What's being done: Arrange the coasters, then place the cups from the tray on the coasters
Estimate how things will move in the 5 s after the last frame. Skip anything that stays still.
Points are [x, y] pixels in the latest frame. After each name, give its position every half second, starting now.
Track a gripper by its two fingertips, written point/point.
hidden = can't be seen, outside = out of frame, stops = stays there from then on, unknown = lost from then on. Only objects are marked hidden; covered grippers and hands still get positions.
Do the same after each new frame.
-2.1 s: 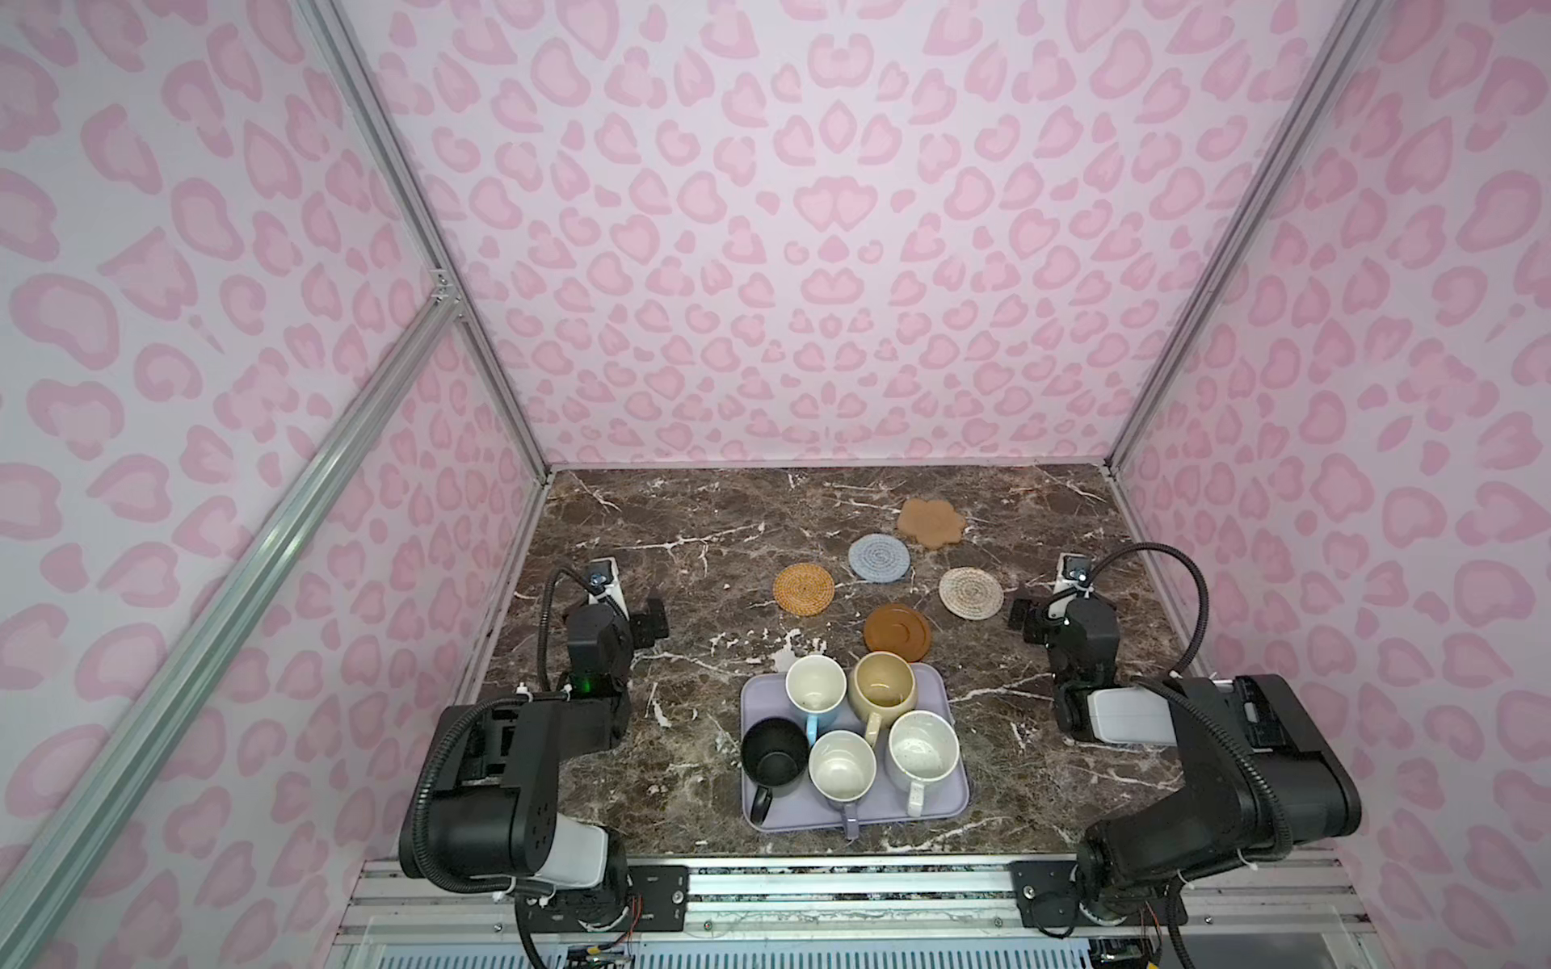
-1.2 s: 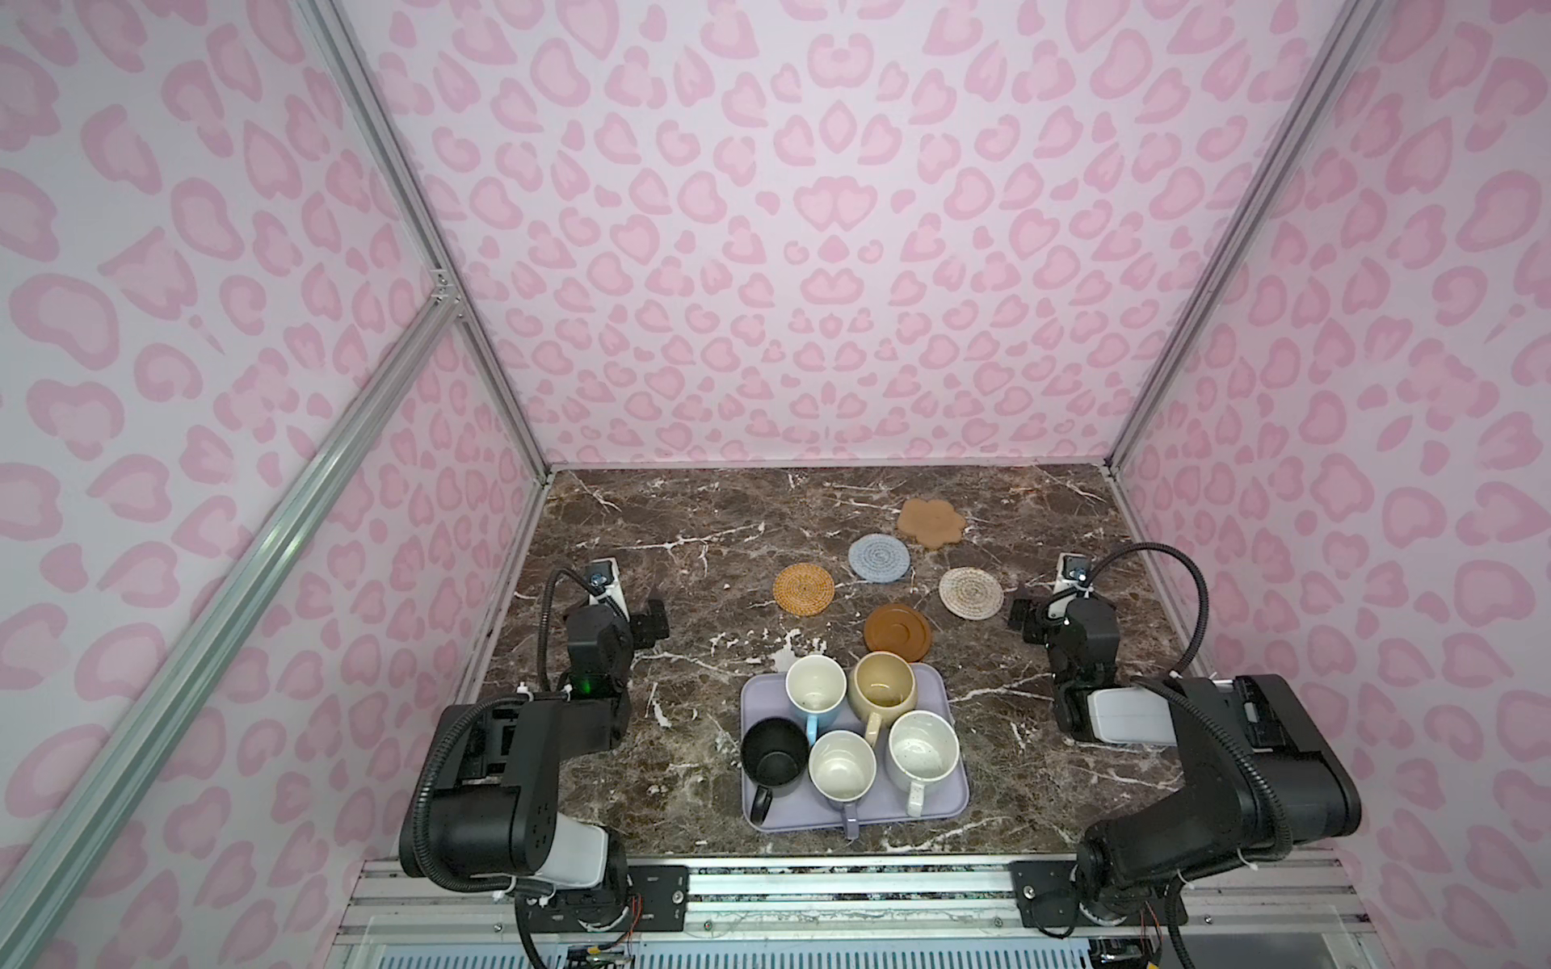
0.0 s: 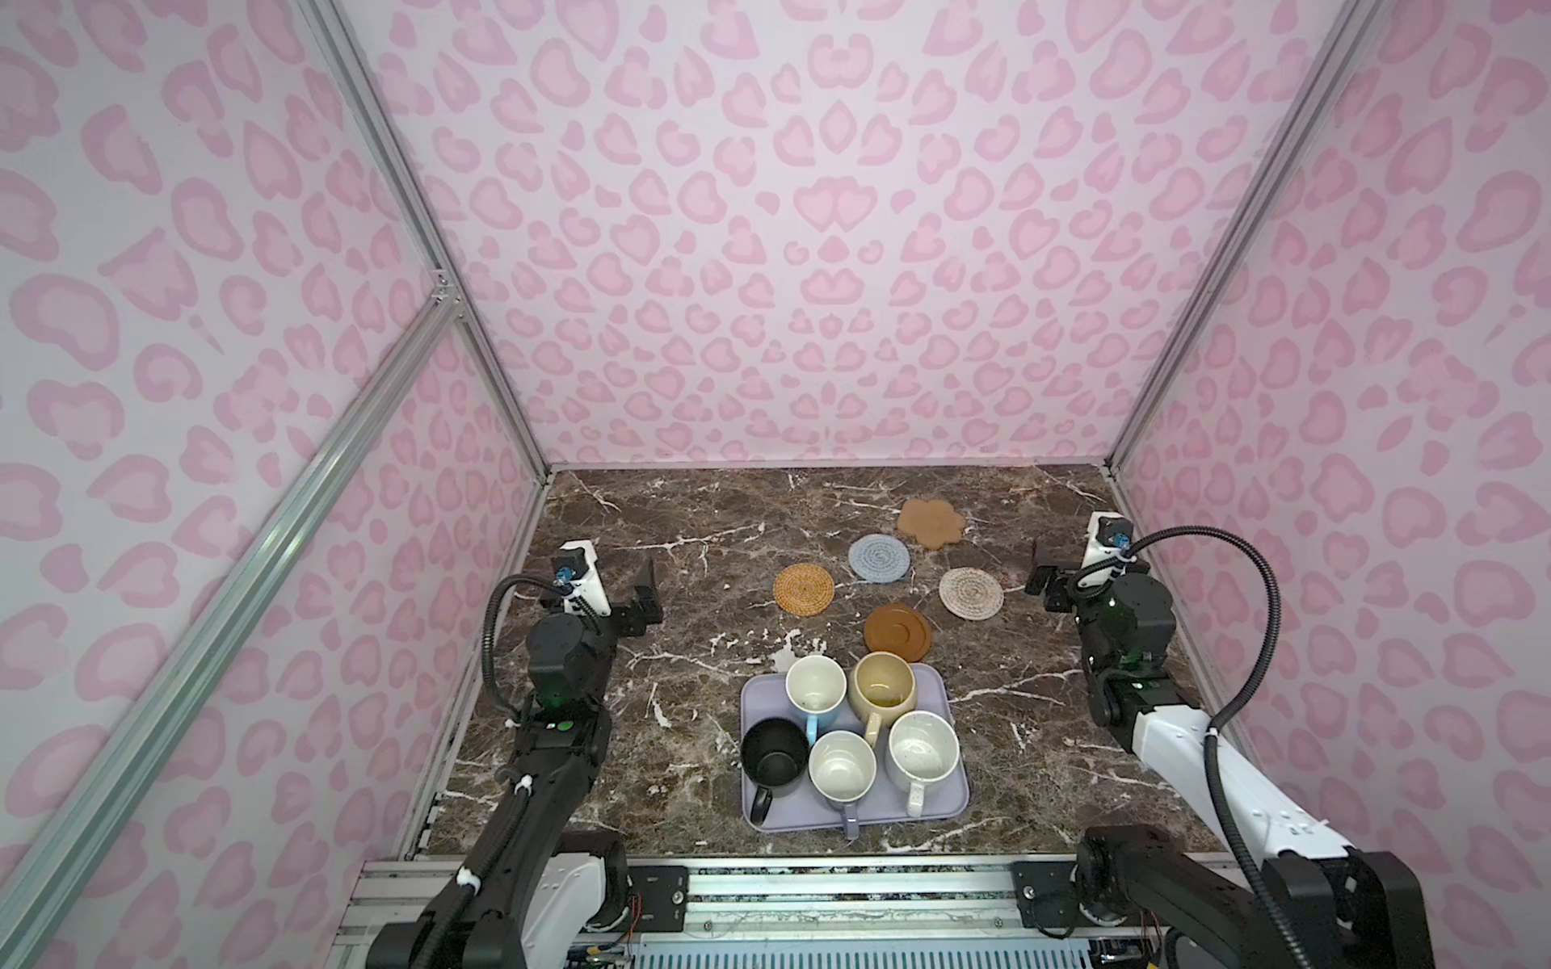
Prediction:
orange woven coaster: [802, 589] [802, 589] [802, 589] [802, 589] [797, 586] [773, 582] [738, 585] [729, 591] [727, 593] [727, 594] hidden
robot's left gripper: [587, 565]/[651, 561] [594, 561]/[644, 542] [698, 553]/[752, 541] [759, 577]/[811, 576] [762, 593]/[803, 595] [728, 595]/[764, 591] [697, 601]/[732, 594] [692, 601]/[731, 592] [737, 558]/[780, 554] [811, 555]/[852, 558] [816, 557]/[854, 563]
robot's right gripper: [1036, 541]/[1104, 545] [1028, 537]/[1080, 556] [950, 555]/[1000, 565] [911, 566]/[960, 565] [904, 575]/[950, 574] [899, 578]/[945, 575] [883, 574]/[929, 569] [884, 571]/[932, 566] [894, 569]/[946, 563] [916, 570]/[967, 567] [919, 575]/[967, 575]

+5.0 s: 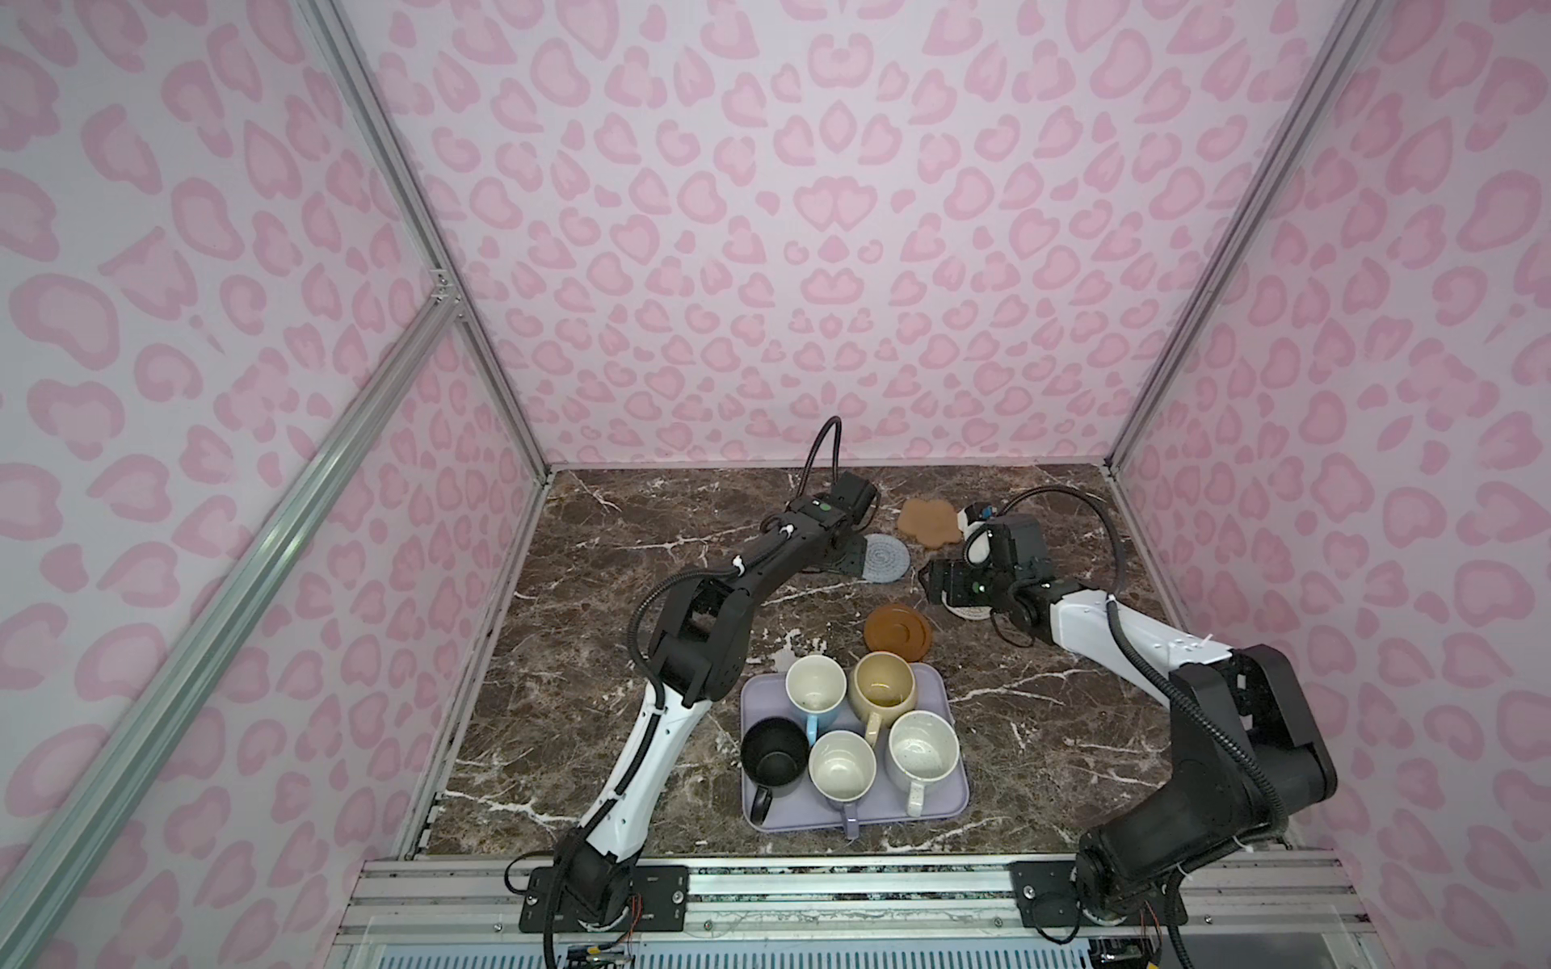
blue-grey round coaster: [877, 557] [875, 558] [874, 559] [858, 564] [822, 577] [797, 581] [788, 587] stops
robot's left gripper: [816, 557]/[854, 563] [821, 560]/[858, 562] [832, 555]/[869, 556] [806, 569]/[837, 569] [771, 583]/[801, 581] [755, 586]/[784, 583] [751, 590]/[777, 587] [746, 581]/[774, 578] [702, 578]/[760, 565] [708, 590]/[765, 573] [734, 591]/[789, 577]
robot's right gripper: [919, 575]/[967, 575] [917, 578]/[964, 578] [915, 576]/[962, 575] [915, 574]/[962, 574] [906, 575]/[952, 573] [901, 573]/[948, 570] [901, 573]/[948, 570] [904, 570]/[953, 567] [923, 580]/[979, 578] [912, 610]/[955, 608] [905, 630]/[938, 626]

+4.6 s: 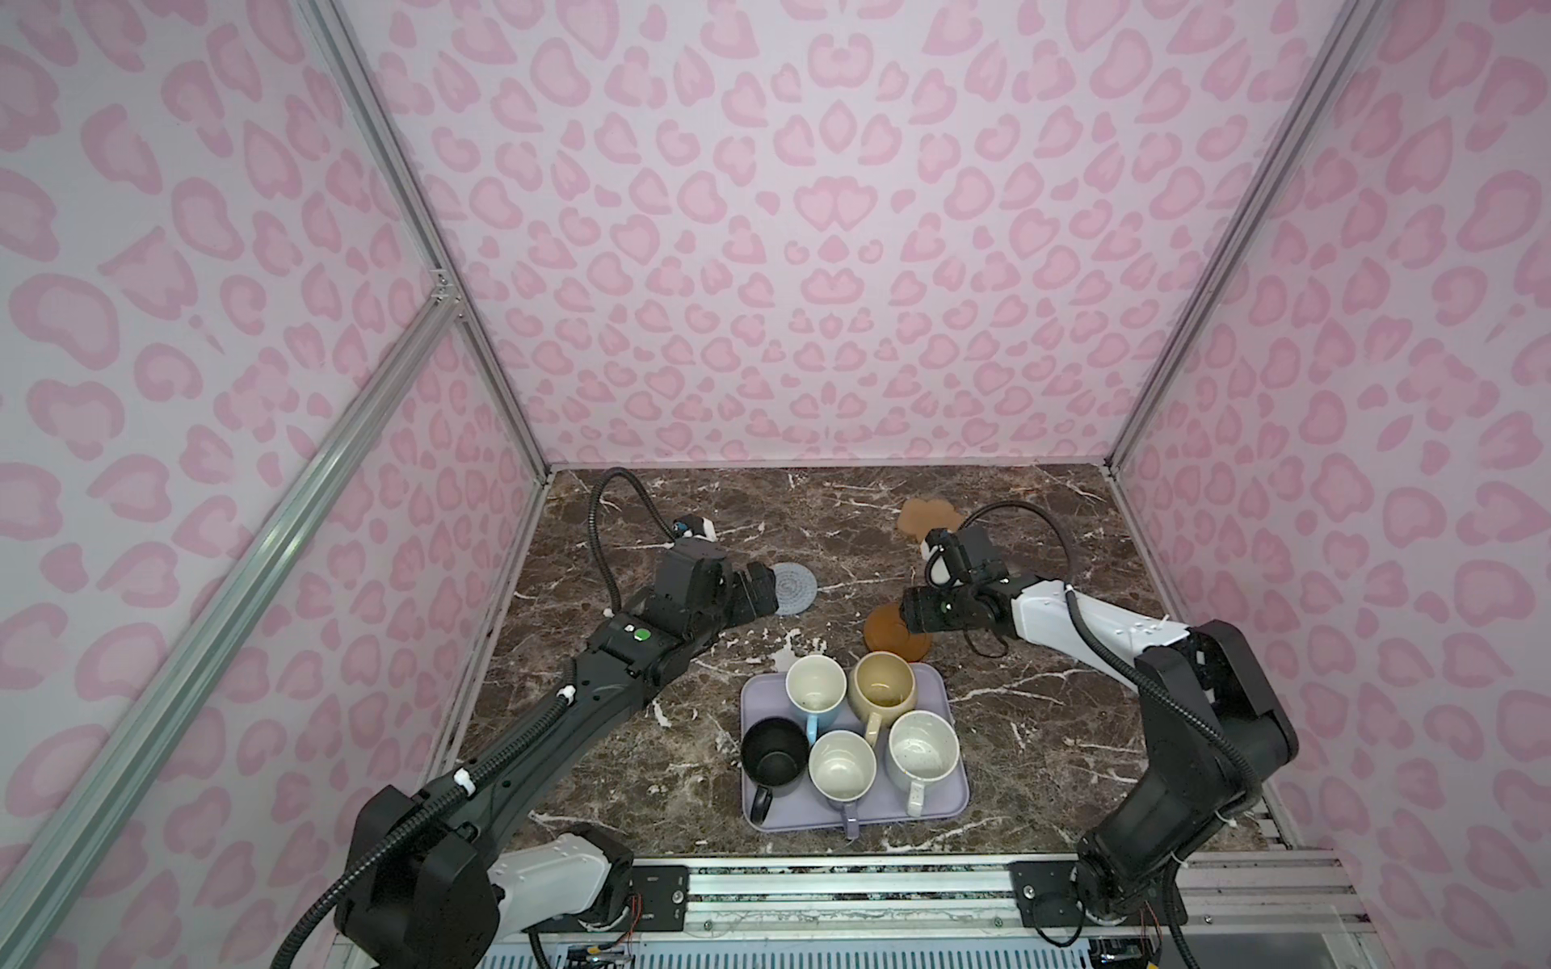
dark brown round coaster: [897, 632] [897, 629] [889, 609] [873, 587] stops
robot's left gripper: [716, 591]/[772, 575] [736, 590]/[791, 576] [752, 586]/[806, 573] [759, 582]/[812, 568] [771, 577]/[824, 562] [762, 578]/[816, 562] [744, 586]/[798, 570] [774, 588]/[827, 577] [807, 579]/[862, 571] [822, 573]/[877, 565] [825, 577]/[879, 570]
robot's right gripper: [902, 613]/[943, 610] [907, 631]/[937, 627] [901, 608]/[923, 607] [880, 581]/[900, 580] [874, 589]/[896, 587] [868, 575]/[905, 572] [888, 560]/[945, 556] [927, 553]/[983, 556] [955, 571]/[999, 576] [958, 577]/[987, 581] [959, 587]/[984, 589]

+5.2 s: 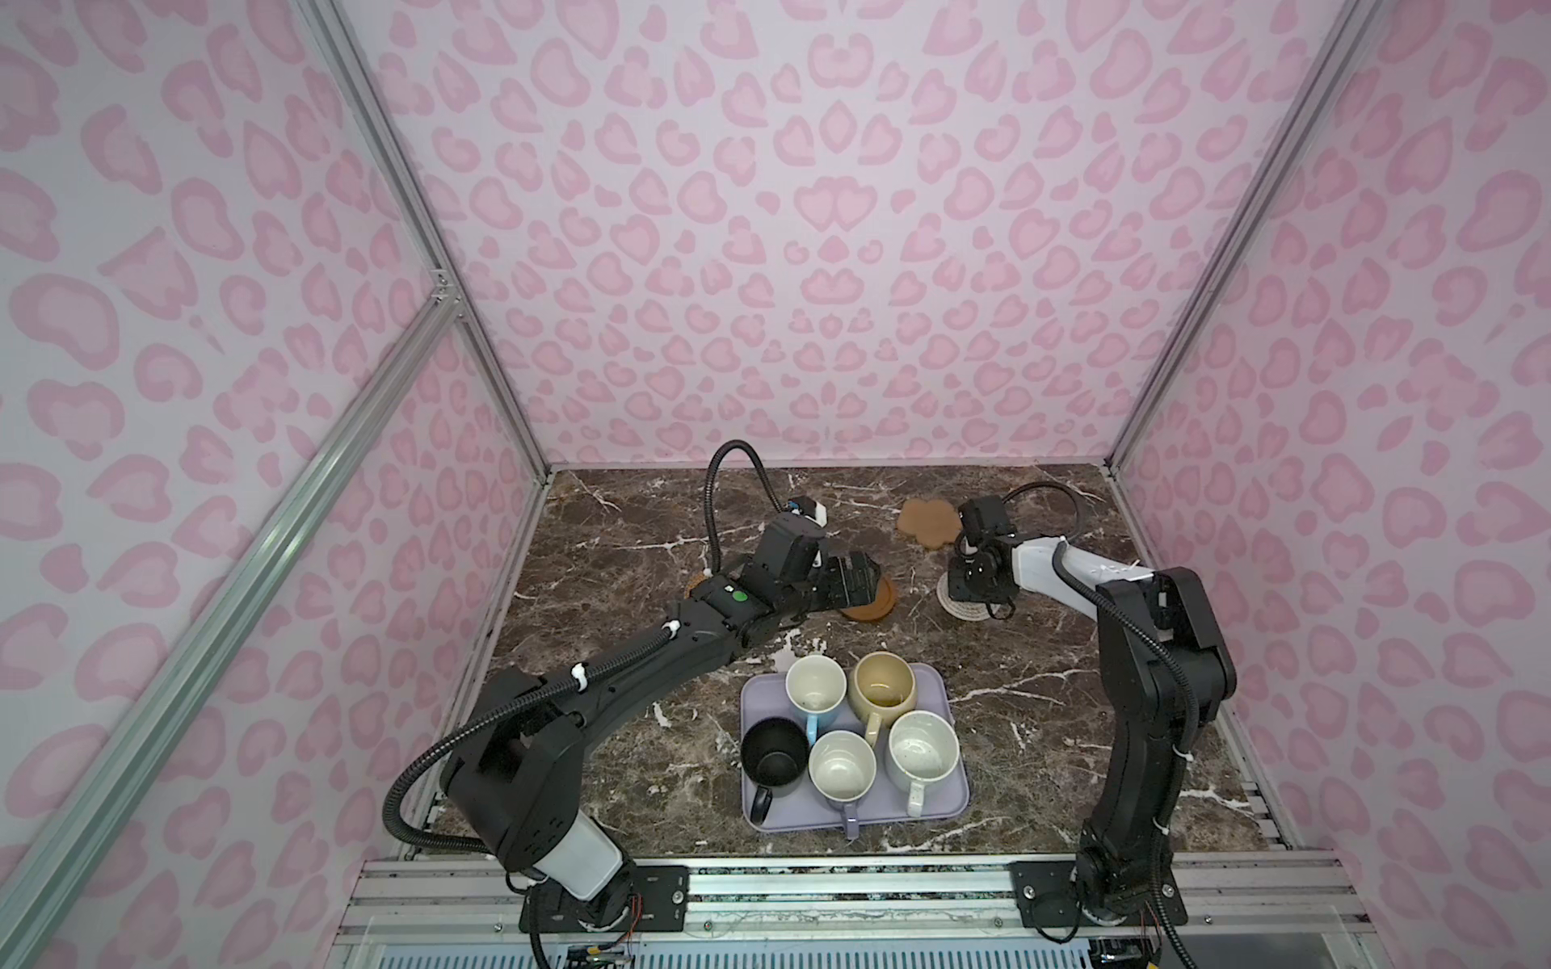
cream woven coaster: [967, 594] [942, 591] stops
robot's right gripper: [954, 590]/[979, 591] [931, 588]/[952, 588] [917, 589]/[937, 588] [918, 574]/[943, 573] [915, 536]/[953, 535] [912, 535]/[944, 532] [914, 538]/[937, 534] [956, 563]/[976, 560] [969, 563]/[993, 563] [946, 561]/[976, 568] [942, 535]/[982, 548]

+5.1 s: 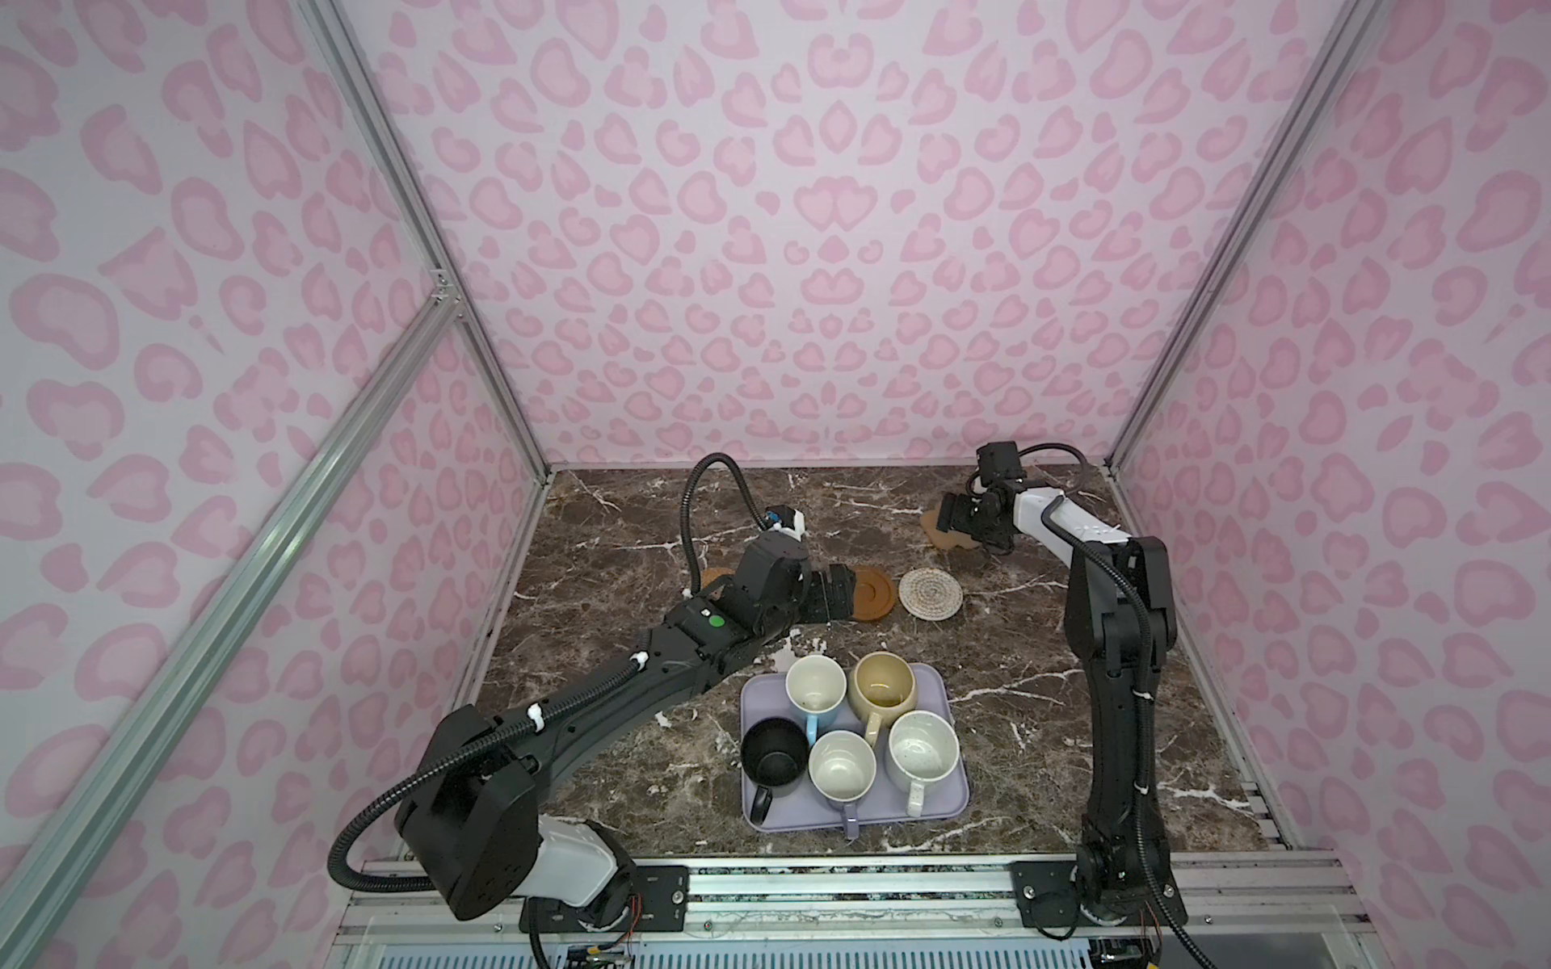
paw-shaped cork coaster: [952, 528] hidden [952, 528] hidden hidden hidden hidden [996, 552] hidden hidden hidden
robot's left gripper: [797, 580]/[855, 577] [797, 580]/[855, 577] [797, 579]/[855, 576] [795, 581]/[853, 577] [804, 584]/[861, 580] [806, 583]/[864, 579] [805, 583]/[863, 578] [846, 574]/[900, 574] [875, 574]/[928, 578] [891, 582]/[946, 590] [885, 582]/[941, 590]
robot's right gripper: [939, 525]/[982, 538] [941, 528]/[985, 530] [925, 530]/[963, 527] [952, 547]/[981, 544] [987, 594]/[1019, 591] [974, 565]/[1022, 570] [955, 525]/[998, 532] [958, 534]/[997, 538] [968, 558]/[999, 561] [976, 590]/[1009, 592] [997, 587]/[1042, 600]

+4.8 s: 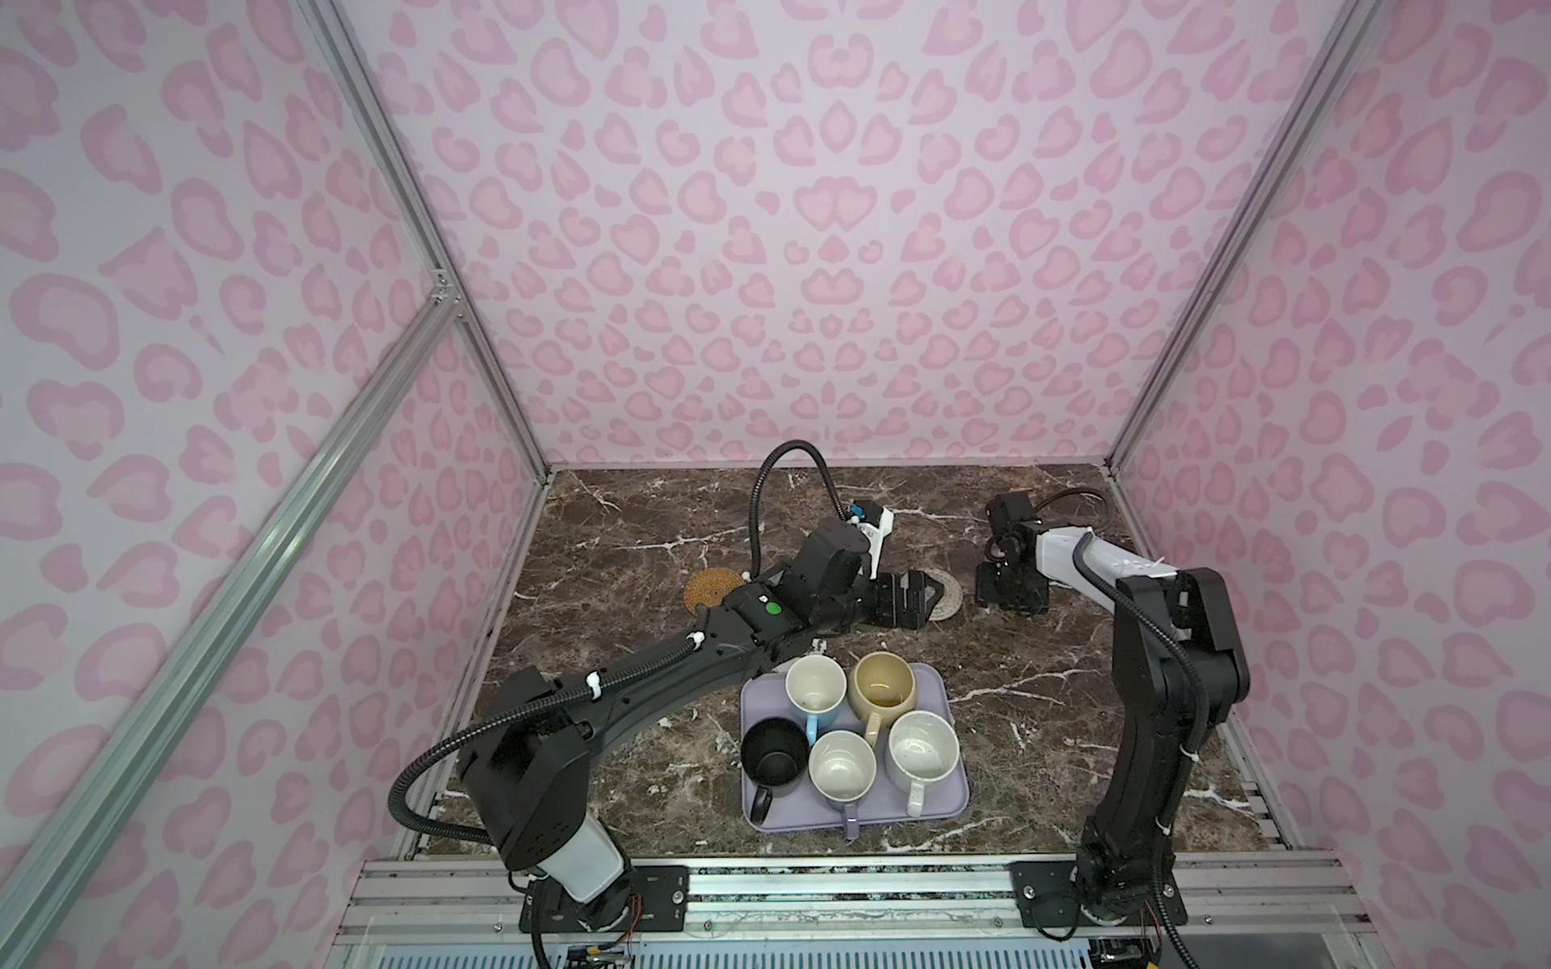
robot's right gripper: [985, 602]/[1023, 606] [1006, 571]/[1055, 591] [1000, 554]/[1046, 572] [981, 549]/[1025, 558] [982, 556]/[1024, 555] [989, 568]/[1031, 571] [1007, 566]/[1046, 581] [1011, 571]/[1045, 584] [1010, 582]/[1042, 593] [1007, 586]/[1036, 593] [1000, 593]/[1030, 600]

